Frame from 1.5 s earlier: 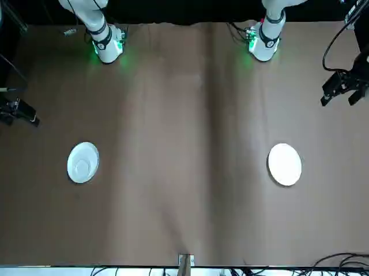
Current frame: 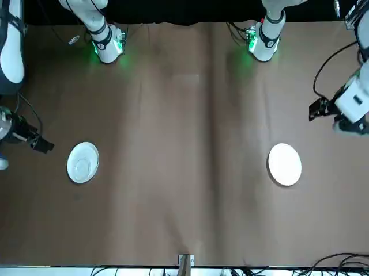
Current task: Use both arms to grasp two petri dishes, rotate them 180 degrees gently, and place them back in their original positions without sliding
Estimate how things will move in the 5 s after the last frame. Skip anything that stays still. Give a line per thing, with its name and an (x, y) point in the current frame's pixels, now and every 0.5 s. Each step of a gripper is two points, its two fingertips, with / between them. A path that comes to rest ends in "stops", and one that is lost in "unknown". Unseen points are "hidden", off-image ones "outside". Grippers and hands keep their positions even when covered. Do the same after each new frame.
left gripper: (53, 147)/(46, 151) (58, 152)/(53, 164) (63, 158)/(61, 177) (70, 164)/(68, 188) (73, 164)/(70, 187) (76, 164)/(73, 186) (77, 164)/(73, 187) (78, 165)/(75, 186) (81, 168)/(79, 182) (83, 170)/(82, 179) (83, 171)/(82, 179)
right gripper: (310, 120)/(336, 125) (302, 134)/(324, 149) (295, 148)/(313, 173) (288, 158)/(302, 191) (281, 158)/(291, 189) (281, 160)/(292, 191) (281, 159)/(292, 190) (281, 158)/(290, 187) (280, 158)/(289, 185) (280, 159)/(288, 183) (280, 160)/(287, 181)

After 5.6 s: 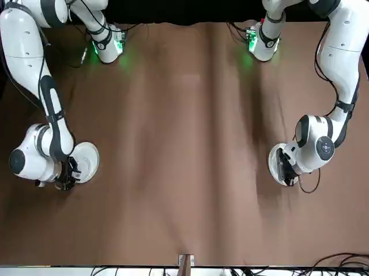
clear petri dish: (82, 167) (82, 166) (82, 164) (80, 165) (77, 165) (74, 166) (70, 165) (65, 166) (58, 171) (60, 171) (64, 170)
clear petri dish: (284, 167) (287, 166) (290, 165) (288, 168) (284, 174) (283, 178) (283, 172) (283, 167) (284, 164) stops
left gripper: (81, 172)/(80, 180) (82, 173)/(80, 179) (82, 174)/(81, 178) (82, 175)/(80, 179) (79, 176)/(77, 179) (77, 176)/(75, 179) (76, 174)/(73, 178) (73, 172)/(71, 177) (69, 173)/(67, 177) (70, 168)/(69, 172) (72, 163)/(70, 169)
right gripper: (280, 163)/(285, 177) (285, 164)/(289, 175) (290, 165)/(294, 173) (292, 165)/(294, 174) (287, 169)/(288, 174) (286, 169)/(290, 177) (283, 162)/(289, 171) (282, 156)/(288, 164) (284, 154)/(291, 162) stops

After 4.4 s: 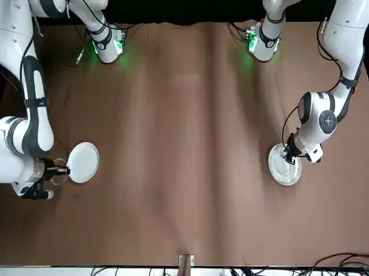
clear petri dish: (59, 171) (64, 170) (68, 169) (73, 168) (77, 168) (80, 169) stops
left gripper: (70, 169)/(69, 173) (71, 164)/(70, 170) (73, 159)/(70, 166) (75, 154)/(71, 163) (77, 152)/(74, 164) (80, 151)/(76, 165) (79, 149)/(74, 168) (67, 152)/(59, 175) (64, 163)/(47, 174) (55, 154)/(33, 156) (32, 121)/(8, 119)
right gripper: (284, 155)/(291, 162) (286, 154)/(291, 161) (287, 154)/(290, 161) (289, 153)/(290, 160) (297, 155)/(298, 163) (306, 157)/(308, 165) (315, 150)/(341, 151) (318, 119)/(346, 119) (328, 90)/(357, 90) (327, 92)/(354, 91) (323, 94)/(350, 94)

